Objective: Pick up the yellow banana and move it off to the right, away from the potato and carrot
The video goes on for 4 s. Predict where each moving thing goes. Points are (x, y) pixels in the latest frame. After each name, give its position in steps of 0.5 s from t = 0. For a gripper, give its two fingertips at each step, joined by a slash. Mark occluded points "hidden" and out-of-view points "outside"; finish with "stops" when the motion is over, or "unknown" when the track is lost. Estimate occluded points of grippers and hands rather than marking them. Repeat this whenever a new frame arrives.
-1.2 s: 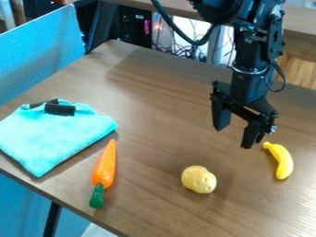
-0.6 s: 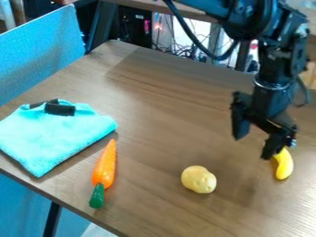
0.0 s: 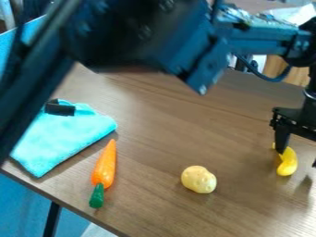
yellow banana: (288, 159) (302, 163) (303, 156) (295, 170) hidden hidden hidden hidden hidden
black robot gripper: (280, 152)/(314, 167) (285, 165)/(314, 177) (291, 159)/(313, 168) (283, 169)/(305, 183) outside outside outside (276, 235)/(314, 235) (228, 178)/(265, 210)

